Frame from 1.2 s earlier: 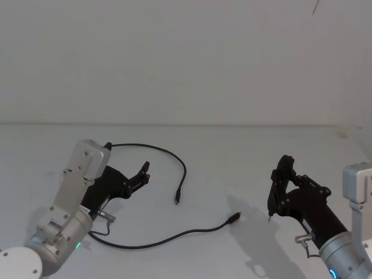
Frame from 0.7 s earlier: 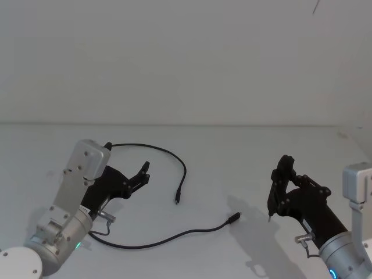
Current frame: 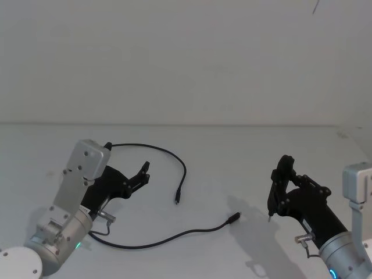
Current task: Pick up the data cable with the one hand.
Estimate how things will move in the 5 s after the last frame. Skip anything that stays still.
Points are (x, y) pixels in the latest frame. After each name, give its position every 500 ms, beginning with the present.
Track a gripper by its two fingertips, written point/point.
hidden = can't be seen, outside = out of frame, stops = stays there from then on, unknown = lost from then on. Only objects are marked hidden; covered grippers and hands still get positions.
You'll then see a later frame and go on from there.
left gripper: (110, 143)/(148, 162) (108, 144)/(146, 163) (108, 149)/(144, 170) (117, 158)/(148, 184) (137, 171)/(162, 201) (151, 180)/(174, 210) (160, 185)/(183, 214) (169, 190)/(191, 221) (174, 196)/(195, 227) (177, 201)/(198, 232) (181, 207)/(198, 233)

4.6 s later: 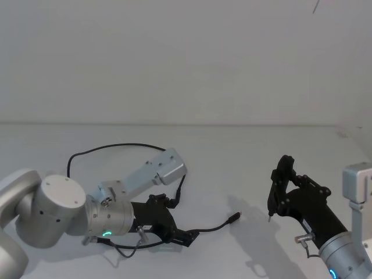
black data cable: (142, 196) (142, 196) (141, 195) (139, 193) (138, 190) (136, 188) (134, 186) stops
black test pen screwdriver: (279, 185) (279, 185) (279, 185) (279, 184) (285, 165) (287, 147) (280, 143) (265, 143) (253, 141) (250, 143) (249, 145)
left gripper: (178, 202)/(198, 233) (181, 208)/(198, 233) (185, 214)/(196, 230) (187, 219)/(191, 225) (185, 215)/(188, 220) (181, 209)/(184, 215) (178, 206)/(180, 212) (177, 204)/(180, 210) stops
right gripper: (275, 173)/(287, 169) (275, 173)/(287, 169) (275, 173)/(287, 169) (275, 173)/(287, 169) (281, 153)/(293, 150) (284, 134)/(295, 132) (278, 128)/(288, 127) (263, 128)/(273, 126) (251, 126)/(261, 125) (248, 128)/(257, 127) (246, 131)/(256, 129)

